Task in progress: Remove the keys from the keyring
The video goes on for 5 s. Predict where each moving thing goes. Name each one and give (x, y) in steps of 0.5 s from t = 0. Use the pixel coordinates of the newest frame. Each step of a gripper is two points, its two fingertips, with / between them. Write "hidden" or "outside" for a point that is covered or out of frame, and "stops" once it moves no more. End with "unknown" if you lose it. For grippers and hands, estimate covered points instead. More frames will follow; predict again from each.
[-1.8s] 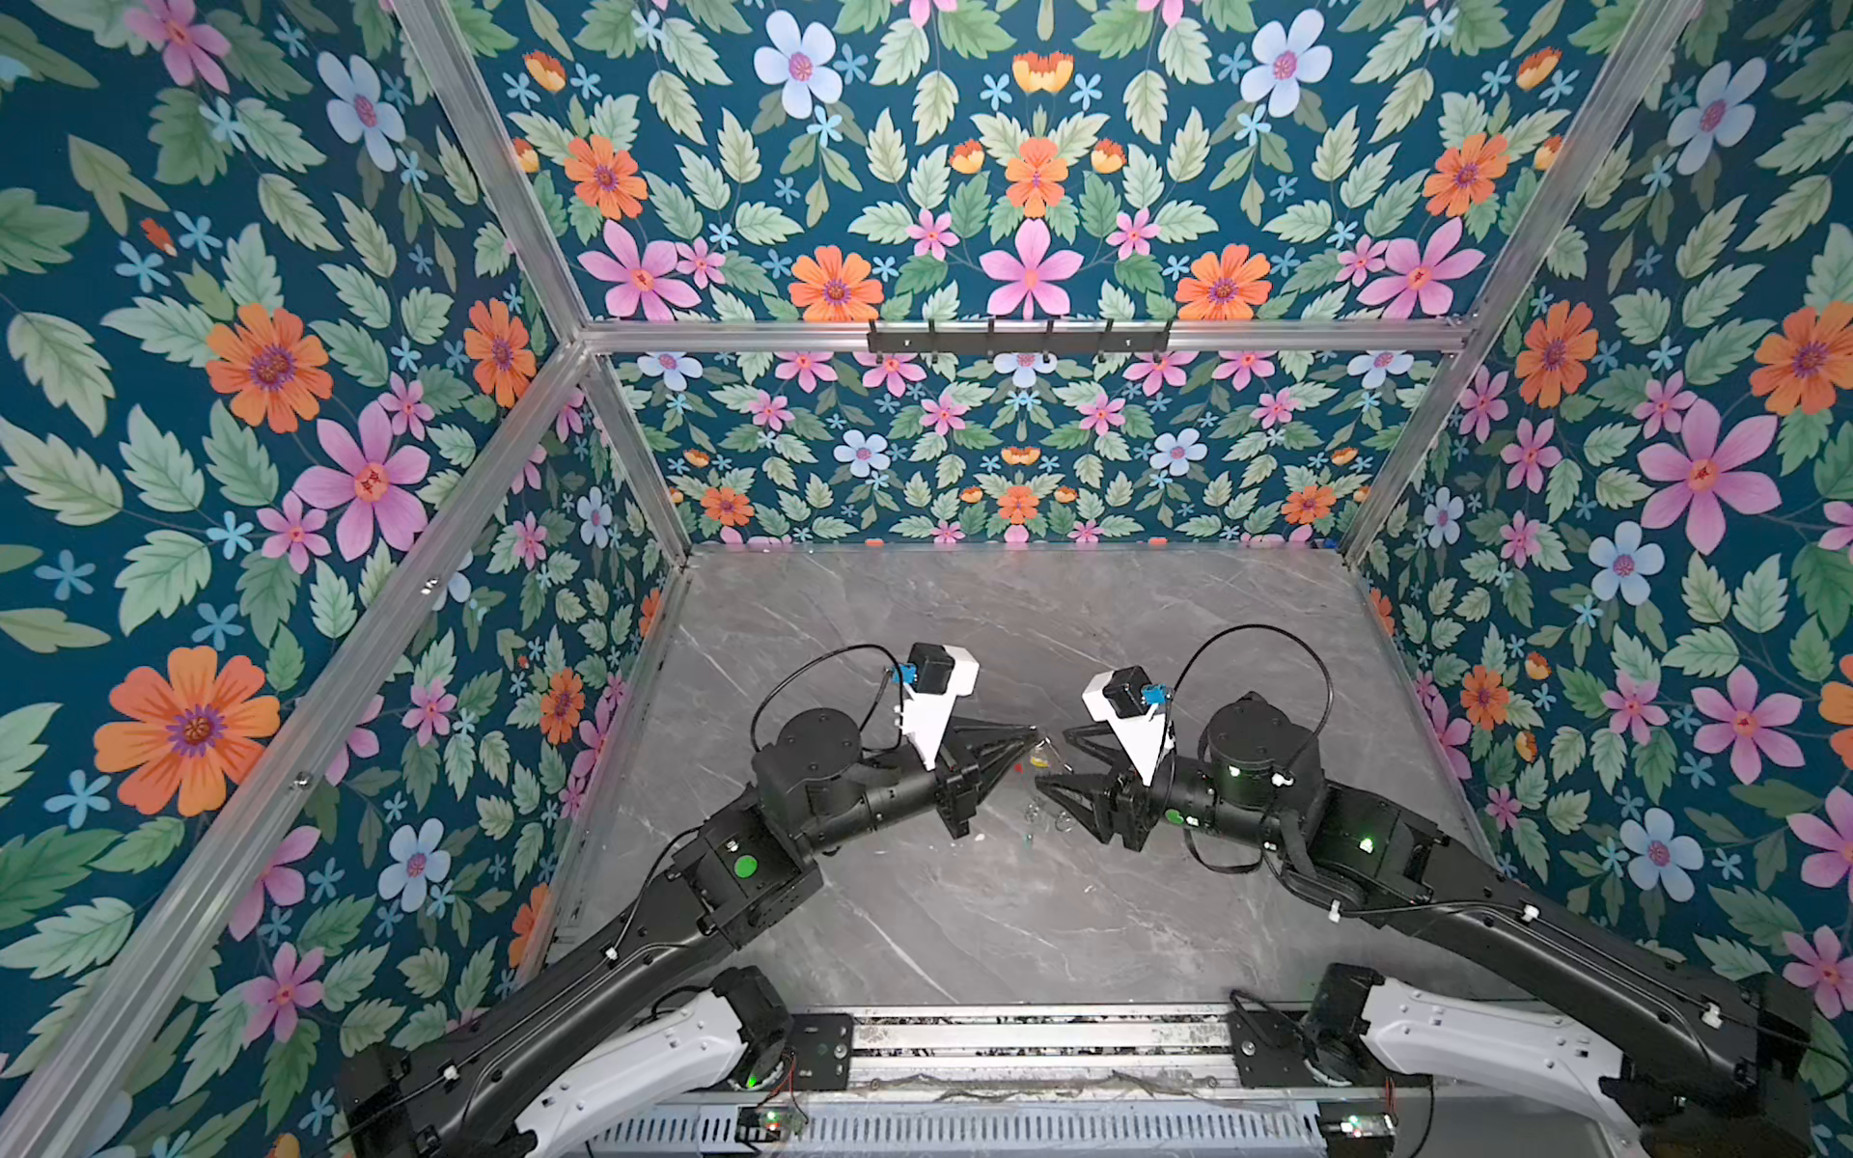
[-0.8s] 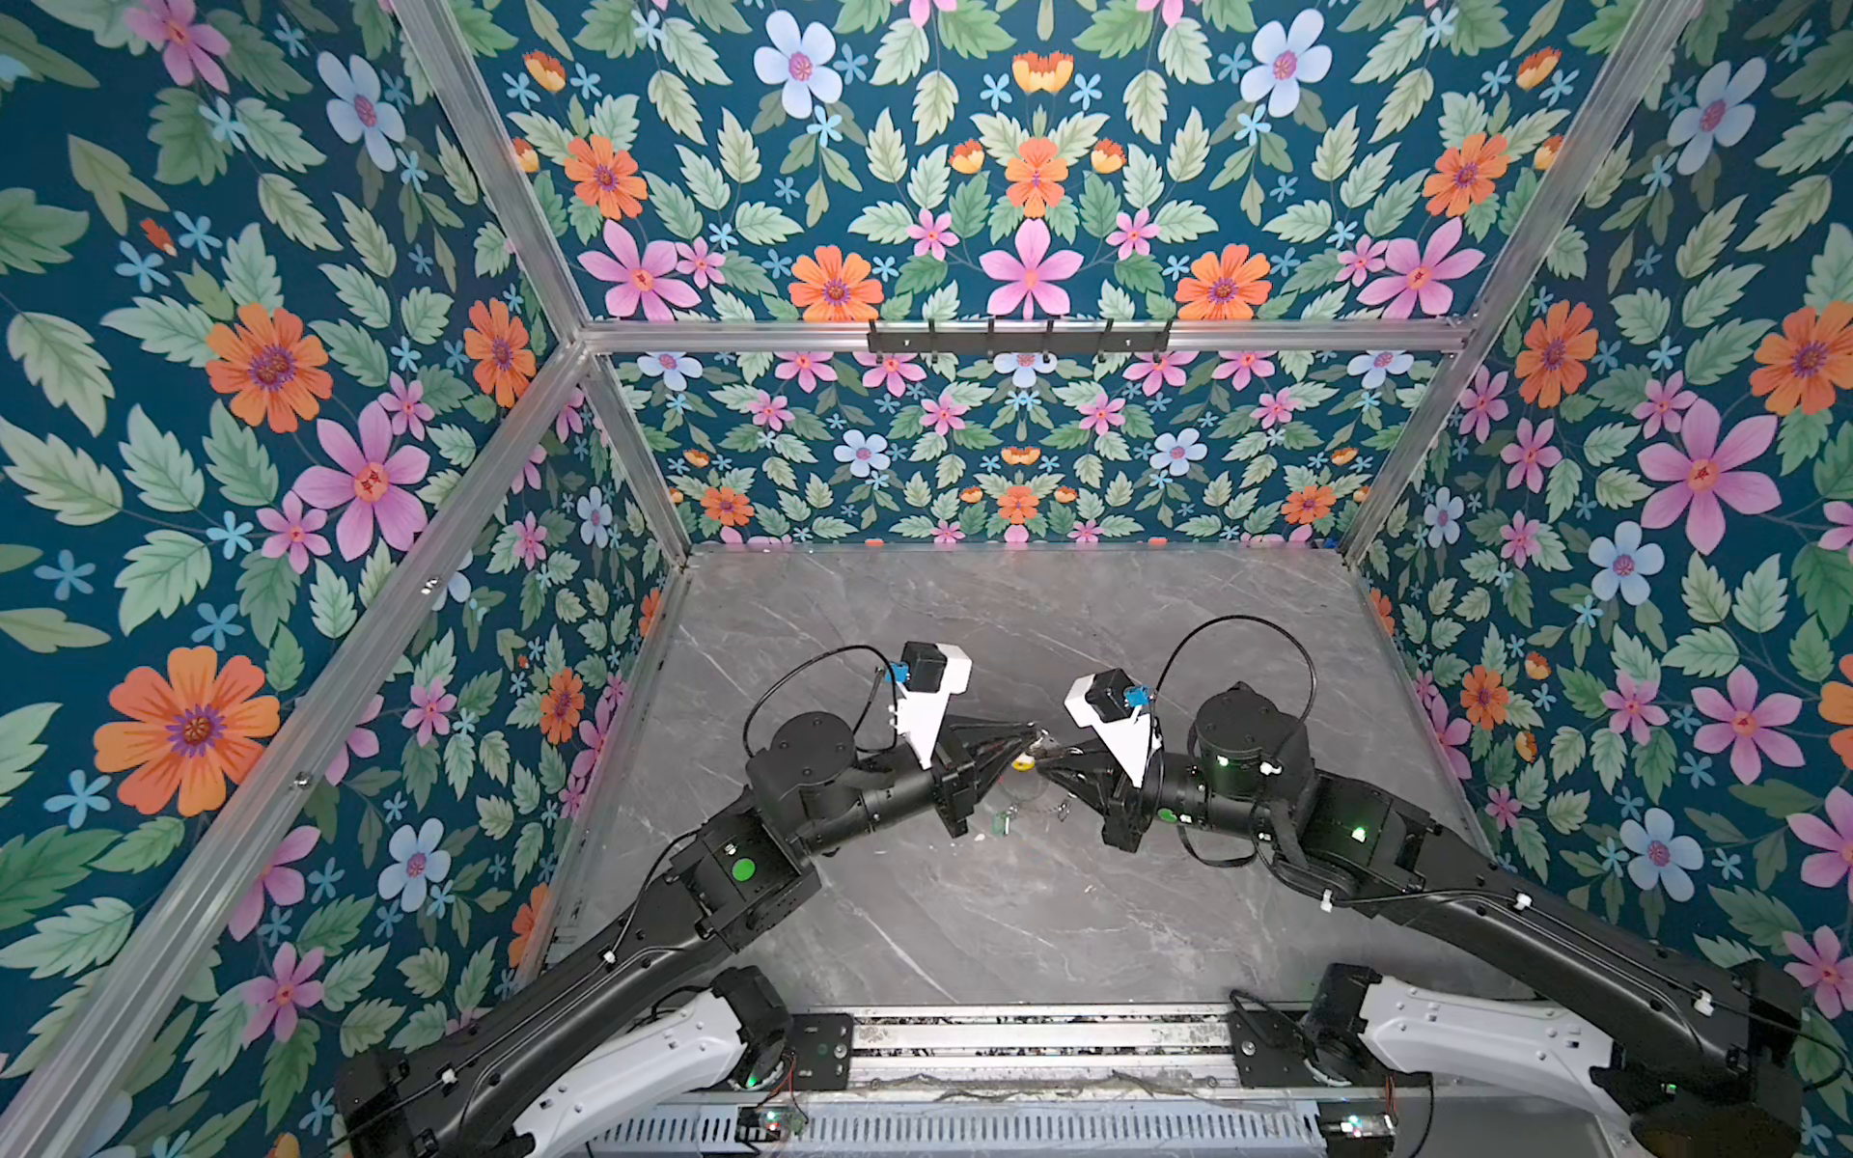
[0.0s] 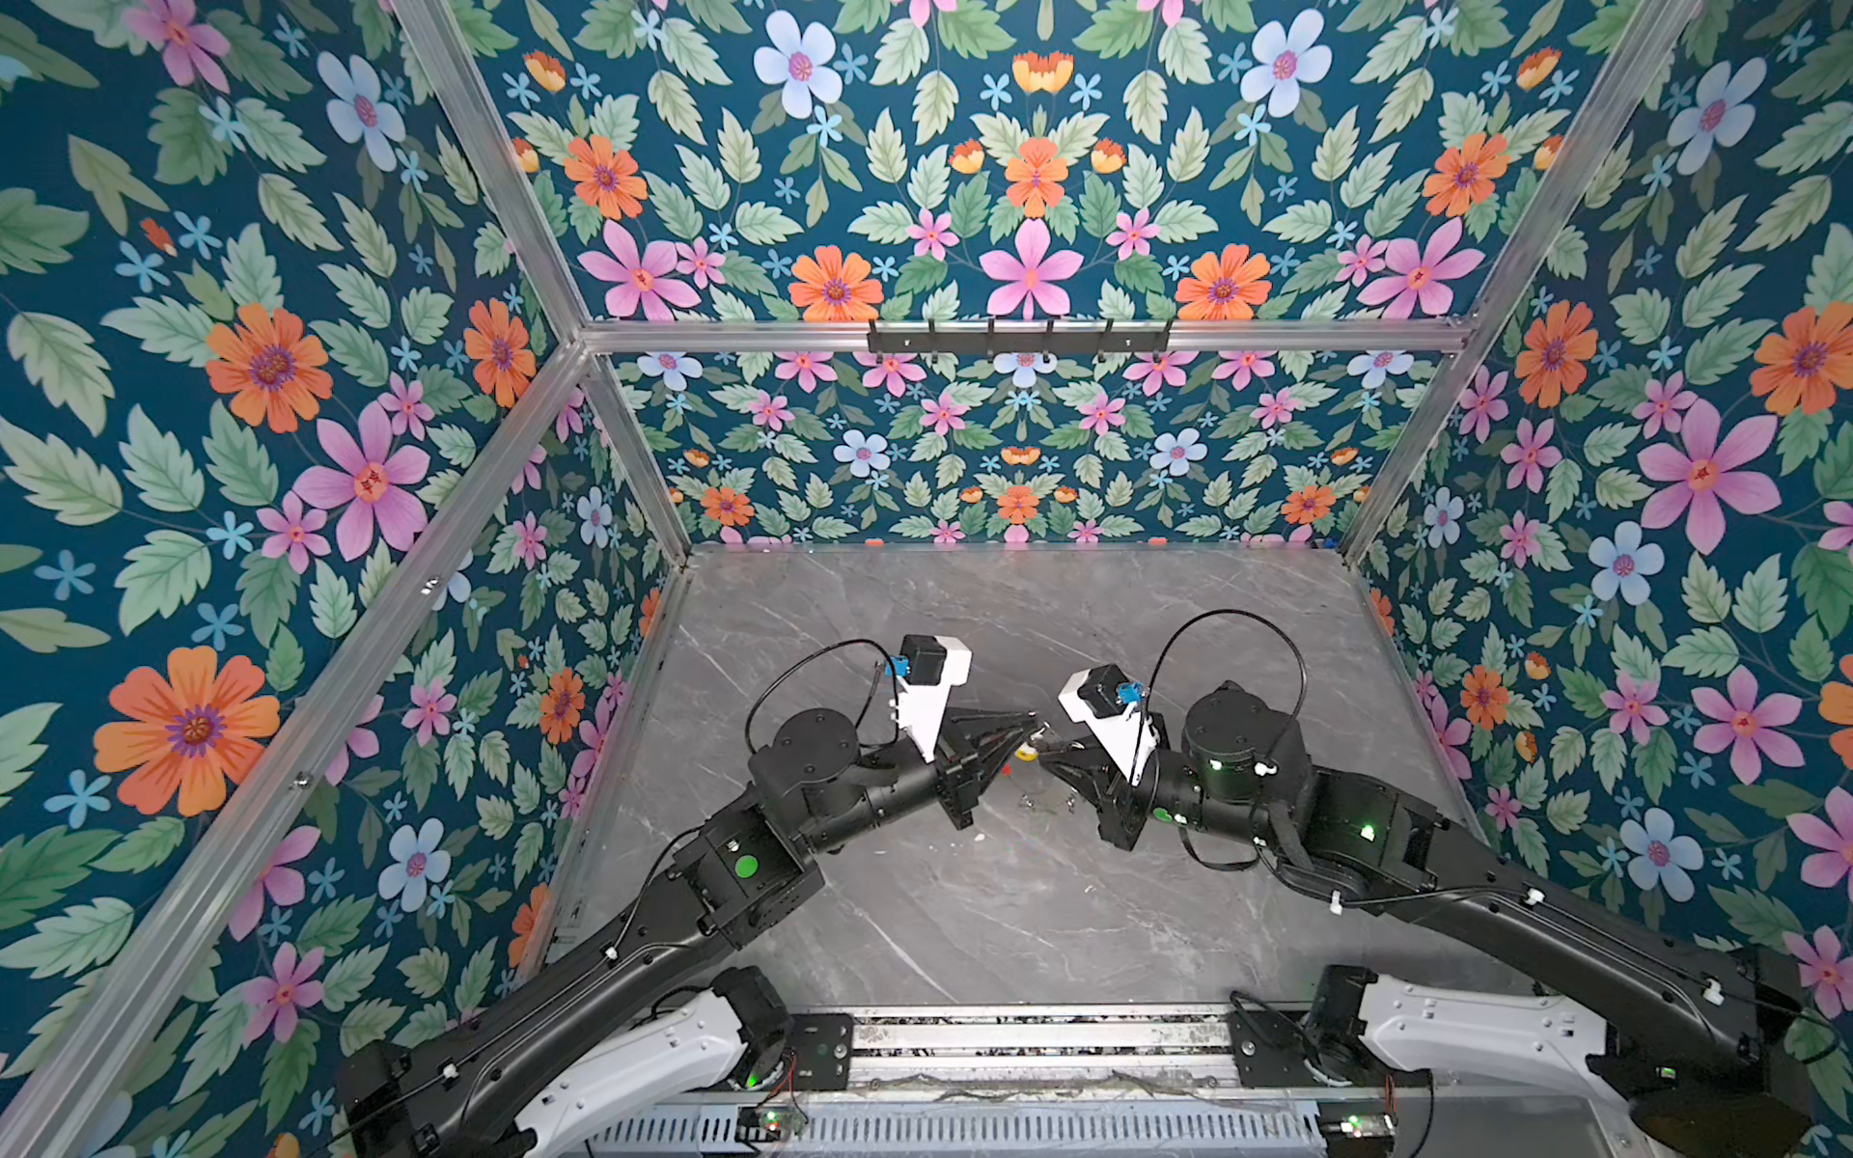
keyring with colored keys: (1031, 779) (1028, 779) (1007, 793) (1022, 851) (1017, 842) (1012, 833) (1011, 819) (1031, 812) (1046, 835) (1047, 849) (1044, 859)
robot's left gripper: (1033, 718)/(1033, 719) (1030, 724)/(1030, 724) (1018, 751)/(1018, 752) (1021, 770)/(1021, 770) (1015, 765)/(1016, 766) (1015, 765)/(1015, 765) (1016, 758)/(1016, 759) (1003, 733)/(1016, 765) (1022, 762)/(1035, 786) (1043, 791)/(1050, 809) (1051, 802)/(1054, 811)
robot's right gripper: (1041, 761)/(1043, 758) (1035, 770)/(1037, 767) (1050, 834)/(1064, 786) (1050, 769)/(1055, 736) (1032, 774)/(1031, 753) (1026, 771)/(1026, 761) (1024, 762)/(1024, 761) (1043, 764)/(1044, 763) (1060, 783)/(1061, 782) (1061, 801)/(1061, 800) (1060, 804)/(1060, 803)

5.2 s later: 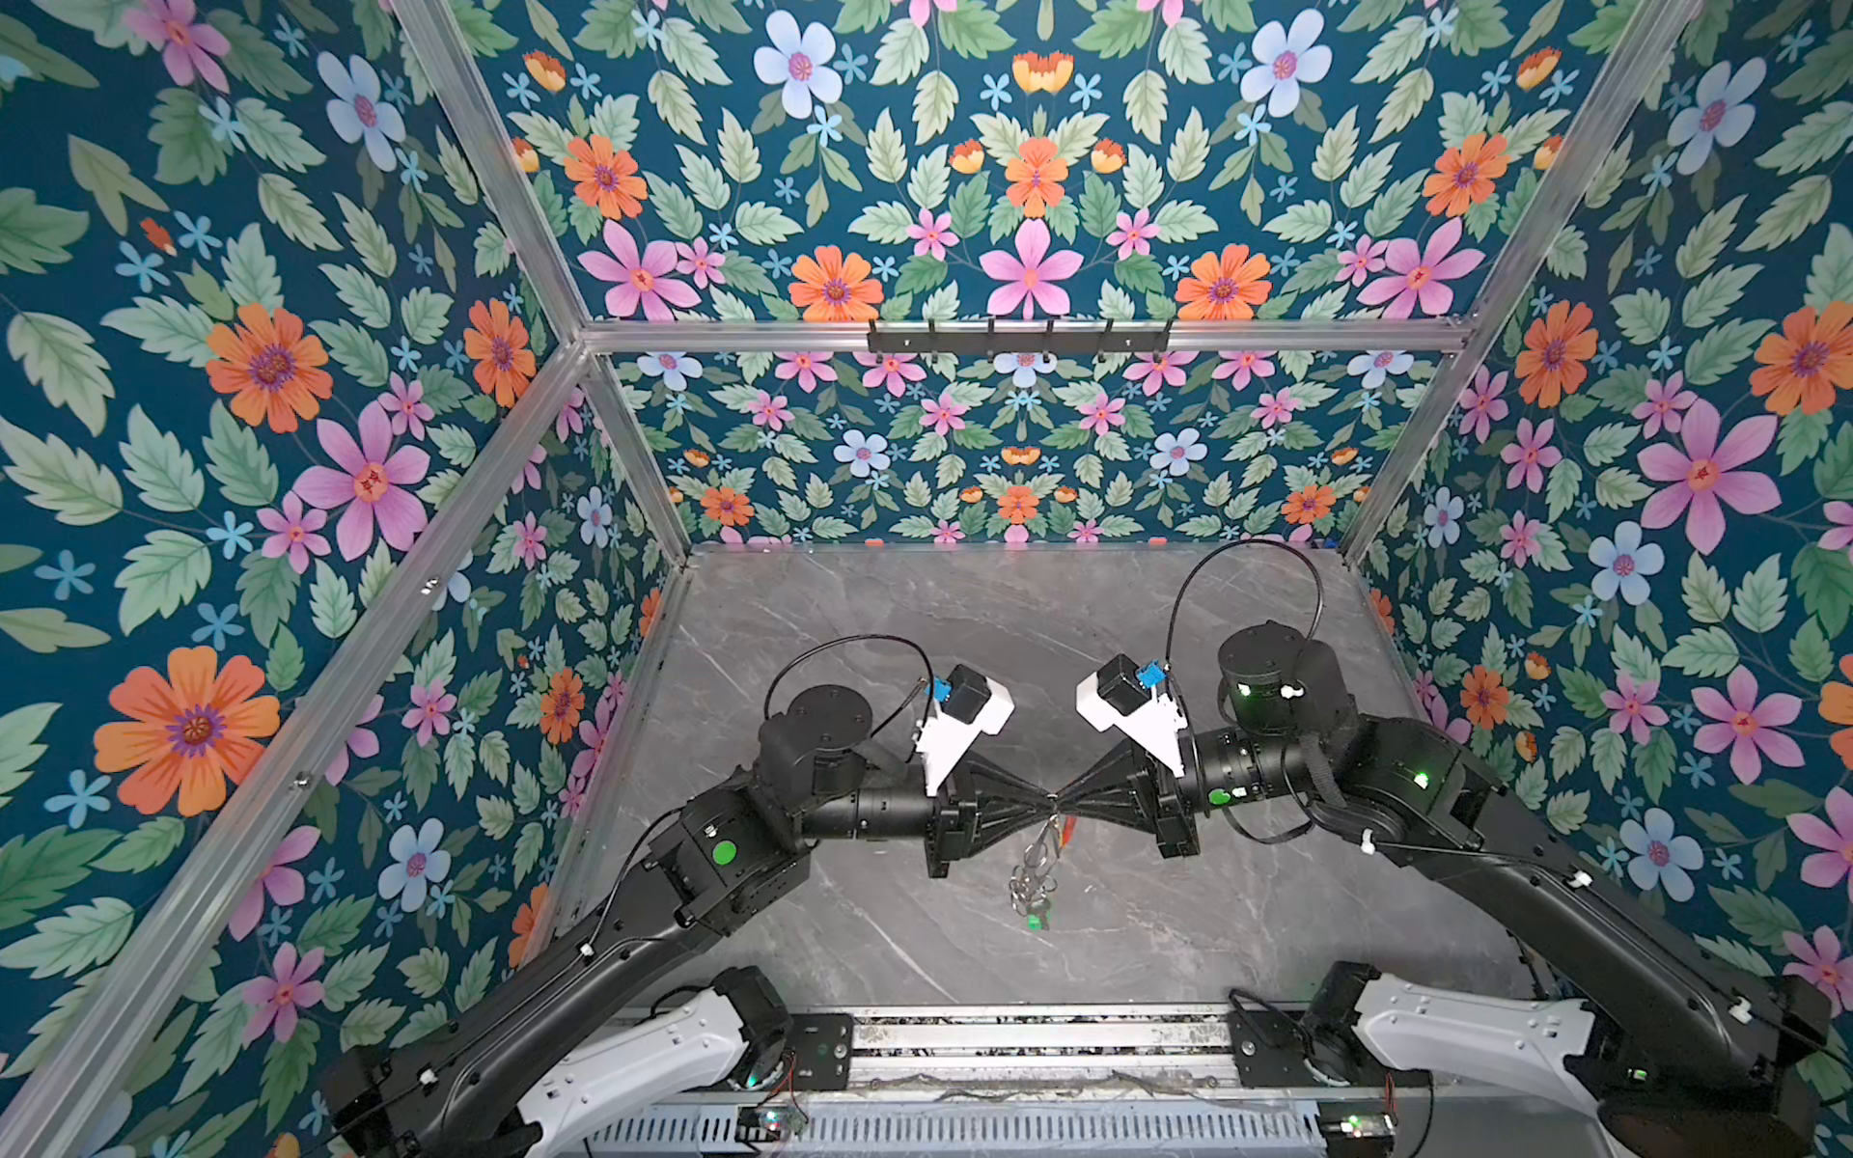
keyring with colored keys: (1042, 863) (1033, 850) (1028, 837) (1028, 823) (1027, 814) (1025, 813) (1029, 821) (1034, 833) stops
robot's left gripper: (1051, 804)/(1054, 811) (1047, 807)/(1047, 807) (1025, 758)/(1025, 758) (1023, 762)/(1024, 762) (1026, 768)/(1026, 768) (1033, 766)/(1033, 767) (1035, 773)/(1035, 773) (1031, 779)/(1031, 779) (1032, 784)/(1033, 785) (1031, 790)/(1032, 790) (1026, 803)/(1026, 803)
robot's right gripper: (1059, 803)/(1059, 802) (1059, 807)/(1060, 786) (1050, 801)/(1063, 761) (1055, 796)/(1073, 752) (1040, 812)/(1055, 766) (1031, 810)/(1045, 769) (1034, 792)/(1035, 789) (1046, 800)/(1046, 798) stops

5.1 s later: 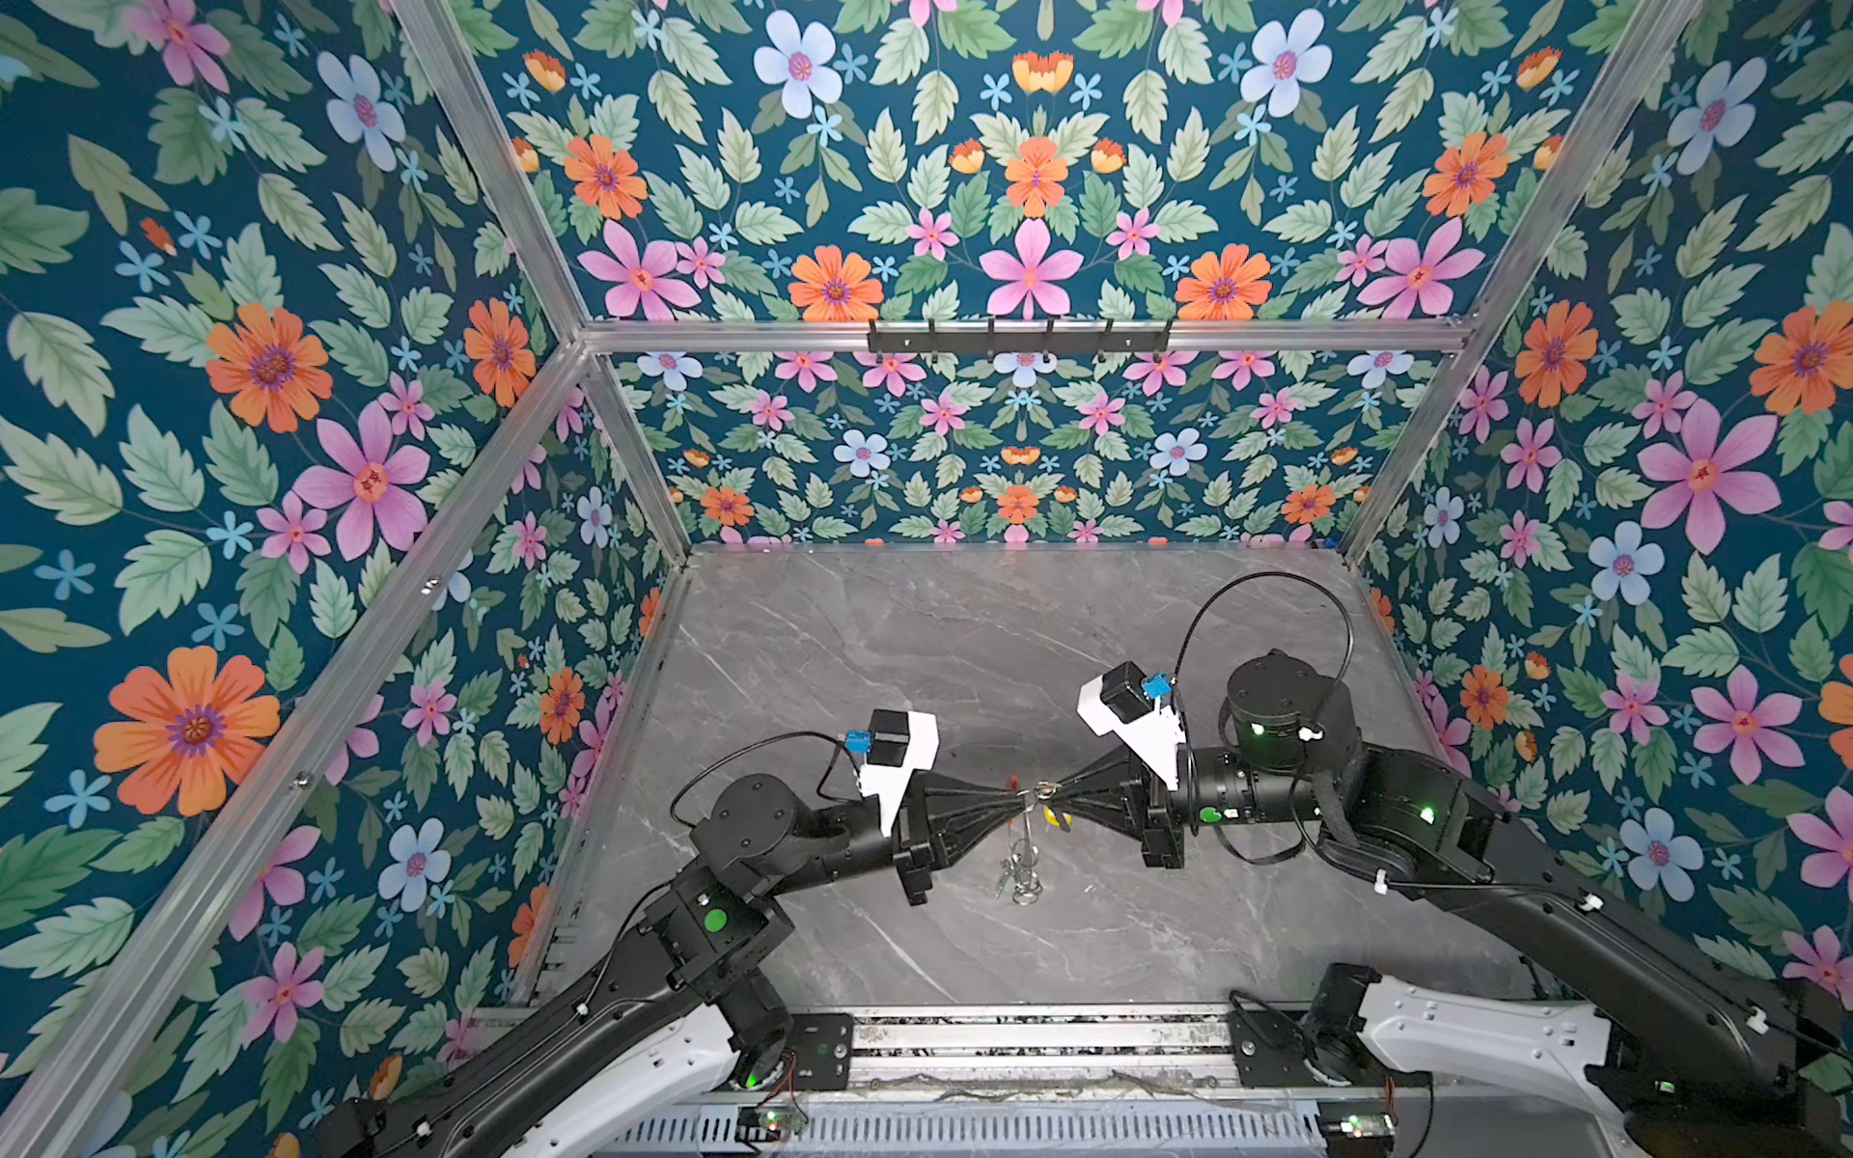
robot's left gripper: (1024, 804)/(1024, 804) (1021, 801)/(1021, 802) (1026, 803)/(1026, 803) (1012, 804)/(1012, 805) (1012, 787)/(1013, 787) (1028, 791)/(1028, 792) (1029, 805)/(1029, 806) (1027, 804)/(1027, 805) (1024, 794)/(1024, 795) (1024, 773)/(1027, 801) (1045, 771)/(1055, 803)
robot's right gripper: (1052, 796)/(1052, 794) (1042, 800)/(1042, 798) (1057, 790)/(1057, 788) (1045, 799)/(1045, 797) (1026, 809)/(1026, 808) (1055, 824)/(1063, 792) (1087, 819)/(1093, 769) (1040, 831)/(1037, 793) (1036, 816)/(1036, 803) (1045, 798)/(1045, 797) (1068, 816)/(1068, 815)

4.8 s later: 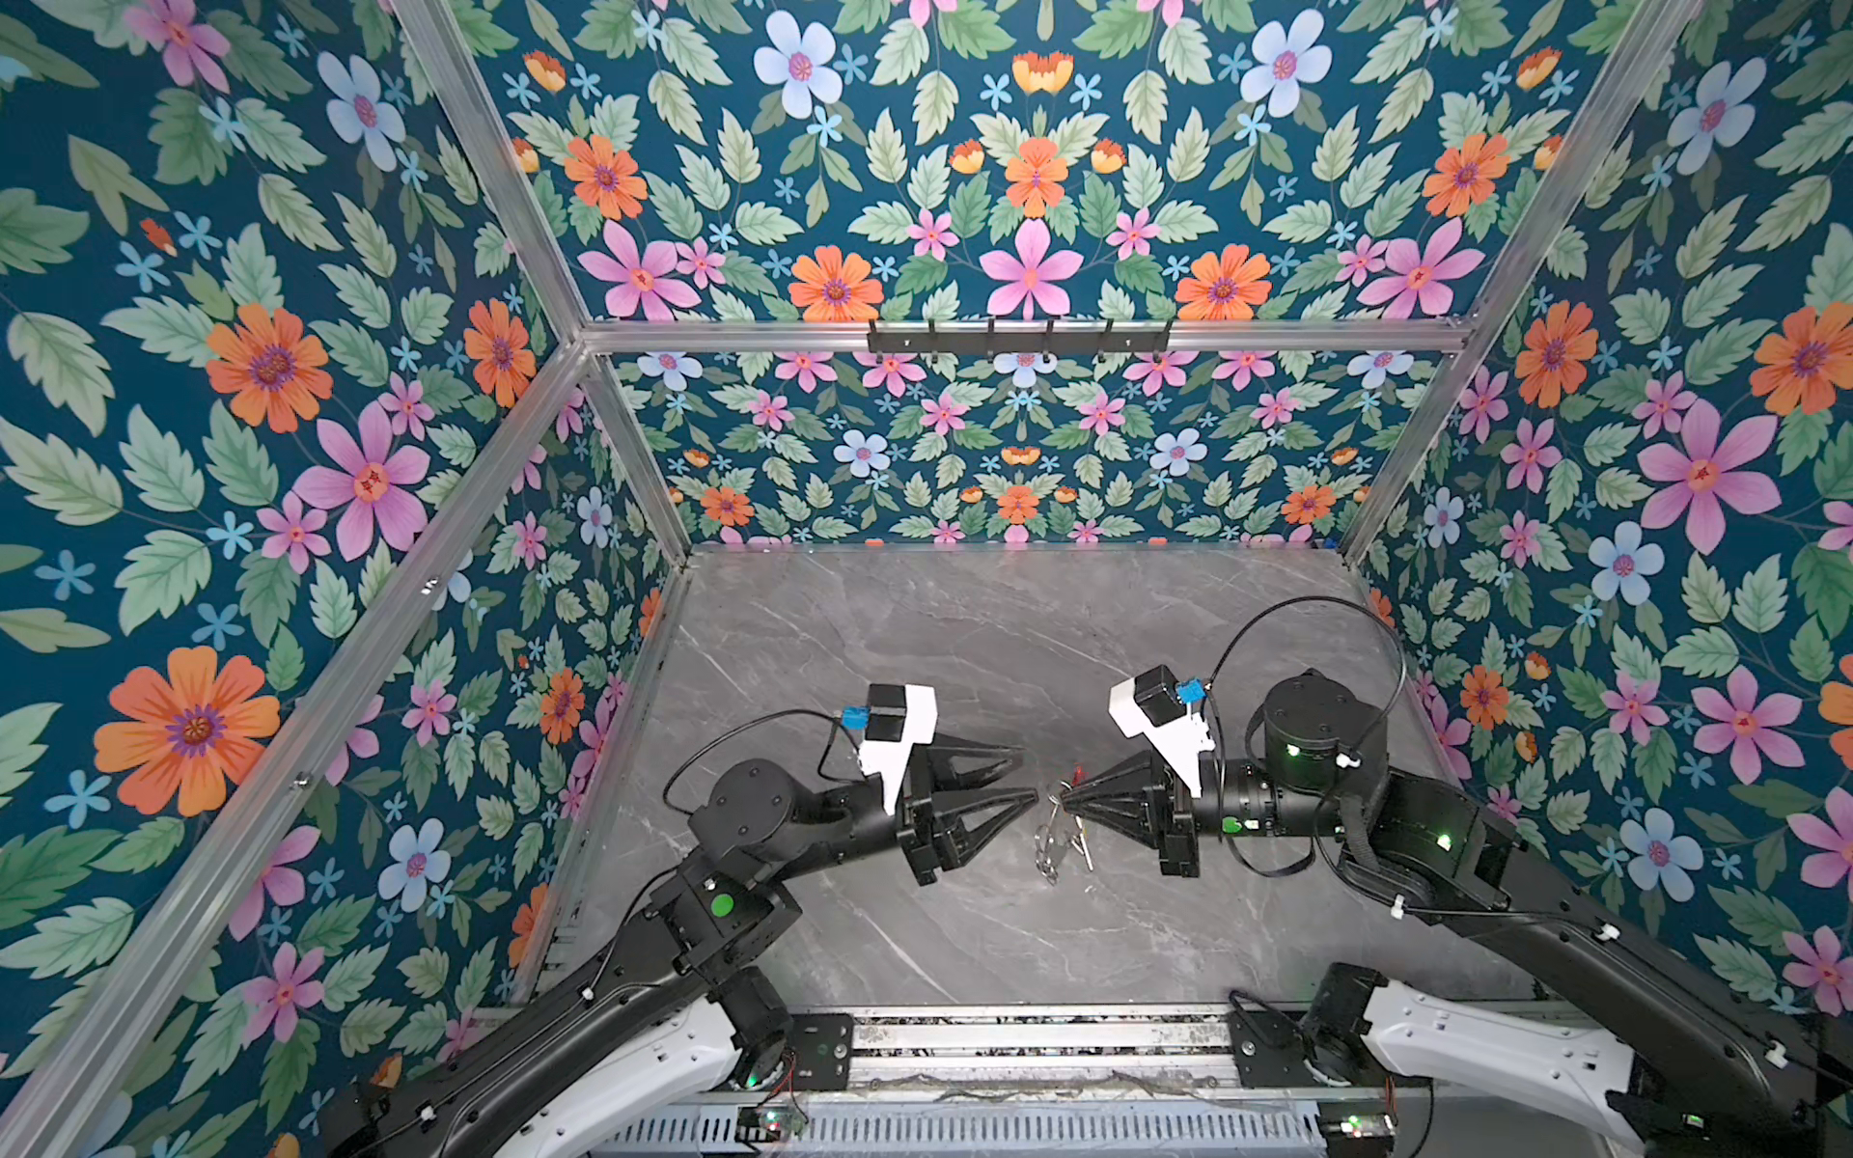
keyring with colored keys: (1063, 828) (1051, 860) (1060, 866) (1071, 863) (1045, 851) stops
robot's left gripper: (1029, 756)/(1038, 791) (1059, 789)/(1067, 817) (1067, 808)/(1071, 824) (1067, 820)/(1067, 821) (1053, 800)/(1053, 801) (1052, 788)/(1052, 788) (1047, 773)/(1047, 773) (1050, 780)/(1050, 781) stops
robot's right gripper: (1065, 802)/(1065, 801) (1068, 825)/(1068, 824) (1071, 827)/(1071, 826) (1069, 825)/(1070, 824) (1066, 821)/(1075, 787) (1057, 815)/(1061, 791) (1053, 809)/(1054, 807) (1047, 816)/(1047, 813) (1062, 797)/(1067, 759) (1046, 800)/(1046, 789) (1047, 799)/(1047, 797)

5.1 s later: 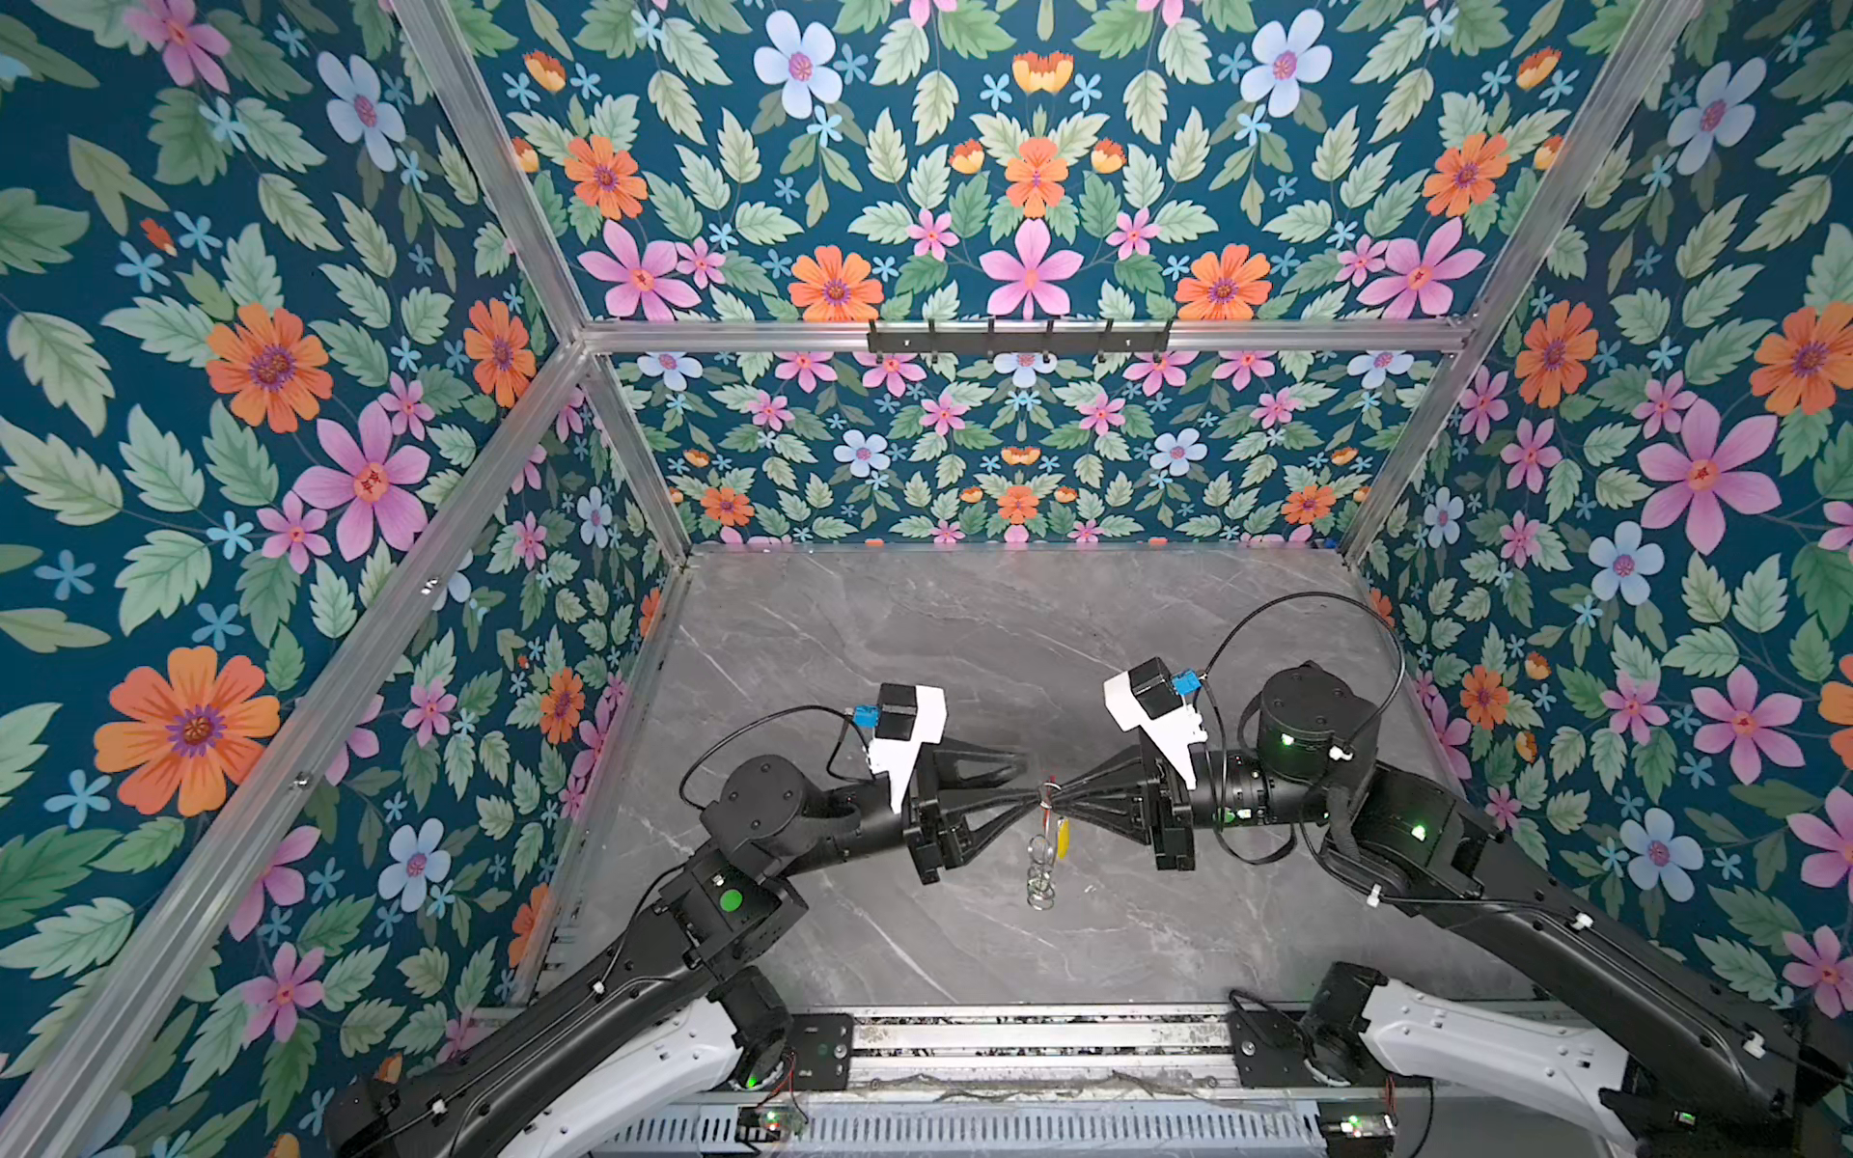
keyring with colored keys: (1048, 842) (1063, 857) (1065, 860) (1068, 863) (1055, 838) (1042, 814) (1033, 800) (1031, 802) (1031, 807) stops
robot's left gripper: (1031, 763)/(1039, 795) (1057, 781)/(1067, 813) (1071, 816)/(1073, 822) (1059, 812)/(1060, 813) (1025, 764)/(1025, 764) (1023, 751)/(1023, 752) (1020, 750)/(1020, 751) (1015, 751)/(1015, 751) (1021, 759)/(1021, 759) (1026, 765)/(1026, 765) (1030, 778)/(1030, 778)
robot's right gripper: (1053, 800)/(1053, 799) (1068, 821)/(1068, 820) (1074, 828)/(1074, 826) (1074, 821)/(1080, 792) (1073, 798)/(1085, 757) (1042, 782)/(1058, 740) (1039, 772)/(1046, 756) (1039, 775)/(1040, 772) (1026, 801)/(1026, 799) (1036, 827)/(1042, 797) (1046, 807)/(1053, 767)

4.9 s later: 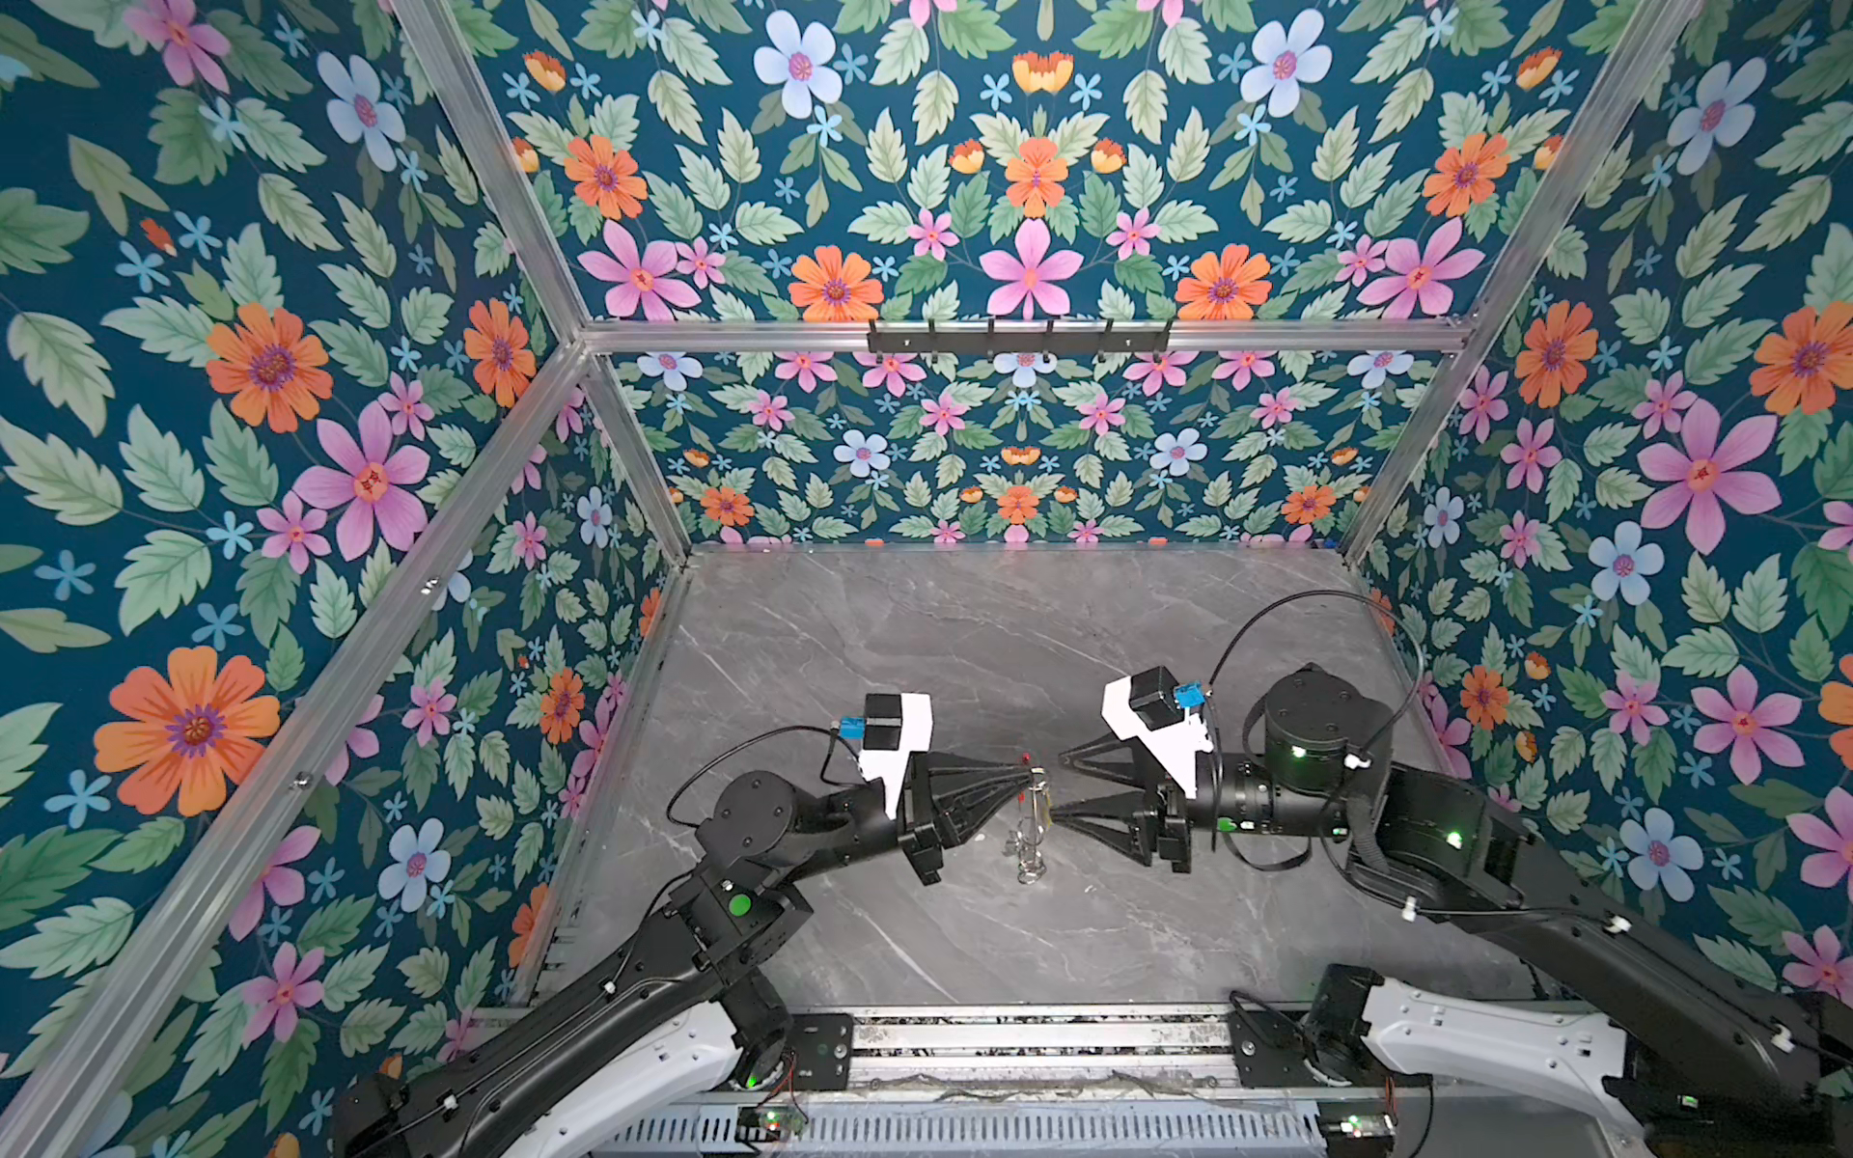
keyring with colored keys: (1031, 819) (1032, 826) (1031, 832) (1035, 834) (1046, 855) (1052, 863) (1056, 864) (1049, 850) (1030, 822) stops
robot's left gripper: (1030, 773)/(1030, 773) (1032, 789)/(1032, 789) (1026, 783)/(1026, 783) (1021, 761)/(1028, 793) (1045, 781)/(1055, 808) (1059, 816)/(1063, 829) (1066, 824)/(1066, 824) (1047, 812)/(1047, 813) (1019, 769)/(1020, 770) stops
robot's right gripper: (1052, 811)/(1060, 763) (1043, 810)/(1043, 777) (1039, 803)/(1038, 793) (1044, 800)/(1044, 798) (1060, 823)/(1060, 822) (1068, 832)/(1068, 831) (1066, 831)/(1067, 830) (1068, 824)/(1079, 784) (1054, 799)/(1067, 759) (1029, 798)/(1044, 760) (1027, 783)/(1034, 765)

